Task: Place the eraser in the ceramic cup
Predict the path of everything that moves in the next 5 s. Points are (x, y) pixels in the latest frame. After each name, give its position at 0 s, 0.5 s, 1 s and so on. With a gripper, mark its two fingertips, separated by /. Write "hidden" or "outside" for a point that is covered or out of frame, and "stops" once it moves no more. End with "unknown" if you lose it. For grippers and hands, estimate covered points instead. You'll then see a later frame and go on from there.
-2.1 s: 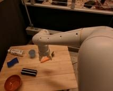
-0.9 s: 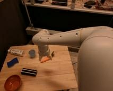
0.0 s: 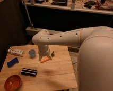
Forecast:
robot's right gripper: (40, 60)/(51, 59) (39, 60)/(50, 57) (34, 64)/(43, 56) (27, 70)/(32, 58) (25, 71)/(30, 59) (26, 70)/(31, 59) (21, 72)/(26, 60) (18, 73)/(21, 62) (19, 75)/(22, 64) (20, 75)/(23, 64) (21, 75)/(23, 64)

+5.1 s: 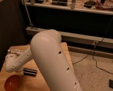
robot's right gripper: (21, 75)/(23, 64) (21, 76)/(23, 65) (21, 76)/(24, 65) (19, 77)/(24, 66) (20, 76)/(24, 65) (20, 76)/(24, 65) (21, 76)/(25, 66) (20, 76)/(24, 66) (21, 76)/(25, 66) (22, 76)/(25, 68) (23, 73)/(24, 70)

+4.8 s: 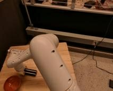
black and white striped eraser: (29, 72) (28, 72) (26, 71) (26, 69) (27, 67) (26, 66) (26, 66) (25, 65) (24, 61) (24, 58) (25, 53)
robot's right gripper: (23, 73)/(24, 70) (22, 72)/(23, 69) (20, 69)/(21, 67) (20, 68)/(21, 65) (21, 65)/(22, 63) (20, 64)/(22, 62) (19, 63)/(21, 61) (19, 63)/(20, 61) (18, 60)/(19, 58) (18, 55)/(19, 53) (20, 50)/(21, 48)

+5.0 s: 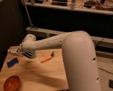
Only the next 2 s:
black and white striped eraser: (25, 53) (25, 50) (25, 49) stops
robot's right gripper: (20, 50)/(21, 48) (20, 47)/(21, 45) (20, 46)/(21, 44) (20, 46)/(21, 44) (21, 46)/(22, 44)

